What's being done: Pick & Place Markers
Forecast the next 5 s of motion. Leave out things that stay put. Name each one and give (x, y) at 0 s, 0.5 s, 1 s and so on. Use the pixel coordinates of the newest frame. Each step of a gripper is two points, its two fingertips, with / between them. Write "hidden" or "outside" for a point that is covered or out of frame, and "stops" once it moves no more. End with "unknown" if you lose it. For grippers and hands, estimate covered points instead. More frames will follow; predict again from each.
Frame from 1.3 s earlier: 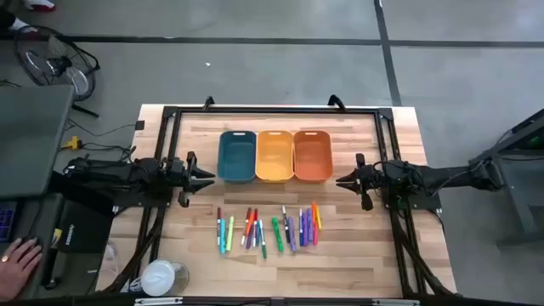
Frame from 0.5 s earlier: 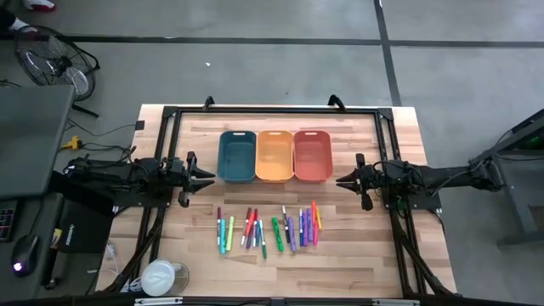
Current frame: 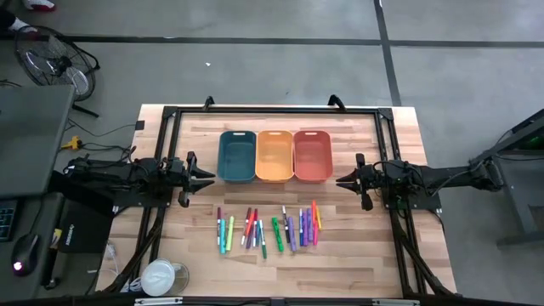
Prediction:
robot's right gripper: (336, 185)/(336, 183) (336, 185)/(336, 183) (336, 185)/(336, 183) (336, 185)/(336, 183) (336, 185)/(336, 183) (336, 185)/(336, 182) (337, 186)/(337, 184) (342, 187)/(343, 186) (331, 199)/(332, 198) (322, 215)/(330, 211) (317, 218)/(326, 214)

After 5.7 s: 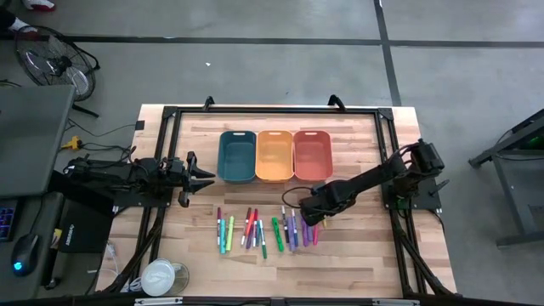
yellow marker: (324, 217) (324, 217) (325, 217) (326, 217) (326, 216) (317, 208) (312, 189) (310, 164) (318, 161) (314, 163) (313, 165)
robot's right gripper: (321, 216)/(330, 212) (322, 216)/(330, 214) (323, 216)/(327, 215) (324, 216)/(326, 215) (323, 213)/(324, 213) (314, 208)/(316, 208) (304, 182)/(306, 182) (307, 160)/(309, 160) (315, 159)/(317, 159) (312, 162)/(315, 162) (310, 163)/(316, 163)

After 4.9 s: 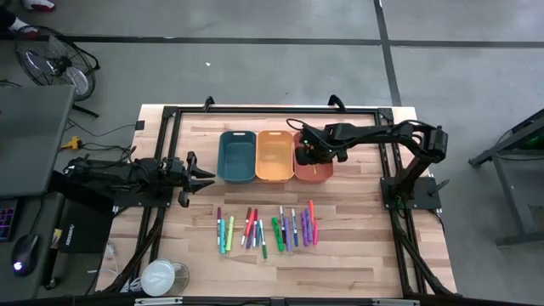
robot's right gripper: (311, 163)/(316, 162) (307, 163)/(314, 162) (317, 185)/(324, 184) (315, 204)/(323, 202) (308, 206)/(315, 205) (308, 204)/(315, 202) (307, 210)/(314, 209) (311, 213)/(316, 212) (313, 212)/(316, 211) (313, 211)/(315, 210) (314, 206)/(314, 206)

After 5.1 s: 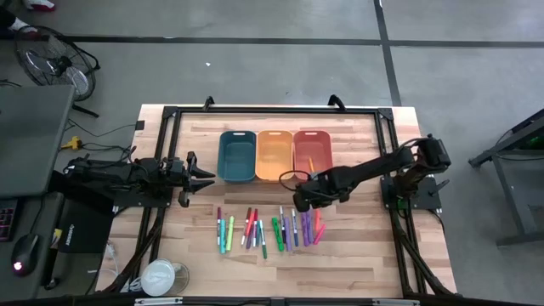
orange marker: (317, 220) (321, 221) (321, 221) (321, 221) (321, 221) (321, 222) (321, 221) (321, 221) (320, 214) (318, 207) hidden
pink marker: (320, 235) (320, 235) (320, 235) (320, 235) (320, 235) (320, 235) (334, 237) stops
robot's right gripper: (315, 204)/(315, 204) (318, 212)/(319, 212) (316, 219)/(327, 220) (314, 220)/(327, 221) (314, 222)/(327, 223) (316, 224)/(324, 224) (319, 224)/(322, 224) (320, 224)/(322, 224) (319, 220)/(320, 219) (313, 201)/(314, 201) (307, 176)/(308, 176)

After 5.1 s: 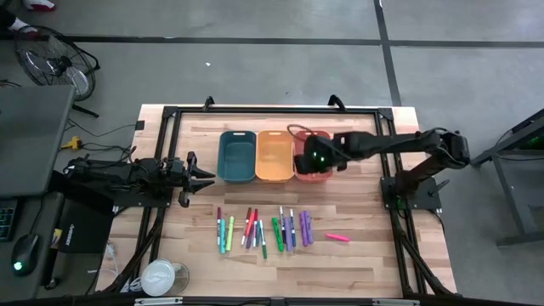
robot's right gripper: (306, 170)/(307, 169) (317, 161)/(319, 161) (316, 164)/(318, 164) (314, 165)/(318, 164) (310, 163)/(317, 161) (325, 182)/(330, 177) (341, 211)/(343, 203) (343, 233)/(344, 223) (346, 243)/(345, 233) (339, 246)/(338, 236) (336, 242)/(336, 233)

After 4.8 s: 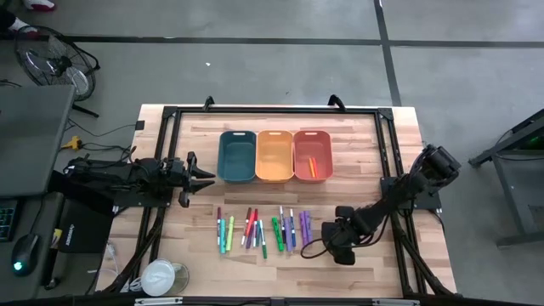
pink marker: hidden hidden hidden hidden hidden hidden (317, 173) (313, 168) (308, 165) (305, 166) (304, 168)
robot's right gripper: (336, 244)/(337, 234) (334, 239)/(335, 231) (334, 235)/(334, 233) (335, 236)/(335, 234) (333, 234)/(333, 232) (320, 221)/(320, 219) (307, 186)/(308, 185) (311, 158)/(312, 158) (306, 162)/(308, 162) stops

